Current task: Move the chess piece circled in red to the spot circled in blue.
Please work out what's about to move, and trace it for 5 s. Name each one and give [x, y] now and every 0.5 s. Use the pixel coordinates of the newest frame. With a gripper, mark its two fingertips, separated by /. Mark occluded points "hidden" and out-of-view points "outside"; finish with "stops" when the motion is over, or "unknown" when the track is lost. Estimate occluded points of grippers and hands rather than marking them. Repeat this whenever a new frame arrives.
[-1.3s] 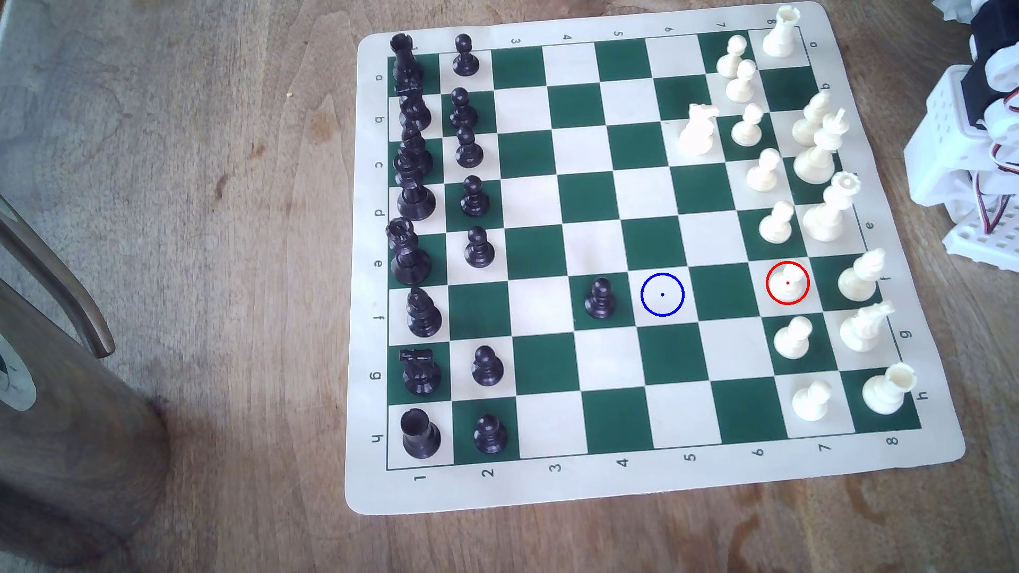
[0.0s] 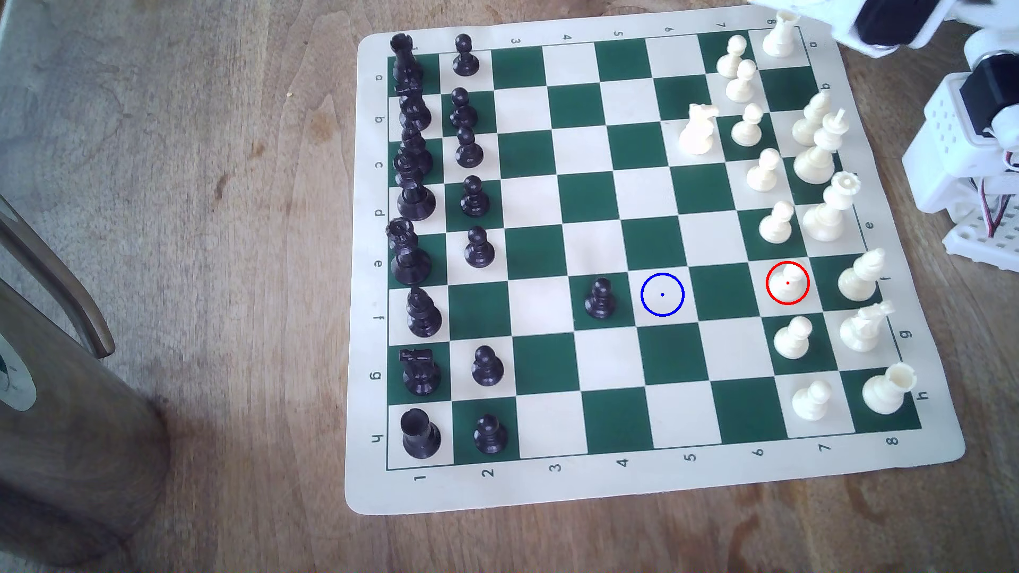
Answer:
white pawn: [787, 280] [787, 280] [787, 280] [787, 280] [786, 280] [784, 266] [755, 223] [676, 273] [661, 289] stops
gripper: outside [807, 202]/[801, 189] [815, 277]/[806, 252] [796, 294]/[787, 267] [795, 293]/[788, 272] [800, 291]/[796, 282] [777, 211]/[773, 201] [673, 282]/[670, 273] [664, 300]/[662, 291] [658, 291]/[646, 242] [665, 231]/[651, 175]

